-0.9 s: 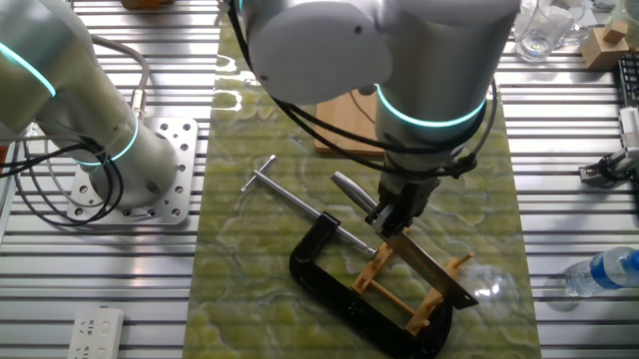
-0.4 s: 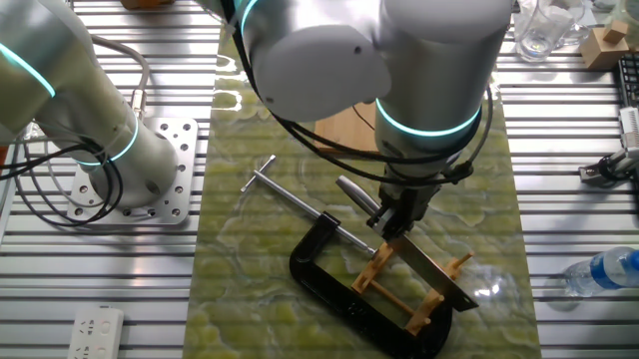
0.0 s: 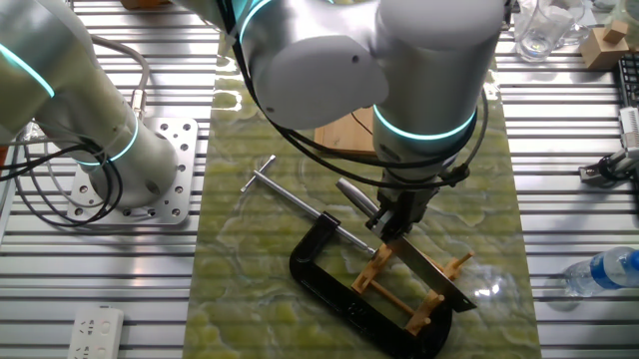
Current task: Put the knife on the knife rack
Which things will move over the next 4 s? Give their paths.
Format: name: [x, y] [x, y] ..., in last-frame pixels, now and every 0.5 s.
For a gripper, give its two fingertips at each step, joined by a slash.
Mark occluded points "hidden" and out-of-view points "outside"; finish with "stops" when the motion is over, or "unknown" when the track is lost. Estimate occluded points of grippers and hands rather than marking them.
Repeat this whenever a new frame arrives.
gripper: [400, 234]/[400, 234] [398, 234]/[399, 234] [398, 234]/[398, 234] [398, 234]/[398, 234] [397, 235]/[399, 233] [394, 238]/[402, 231] [395, 224]/[401, 220] [406, 202]/[406, 202] [411, 167]/[411, 167]

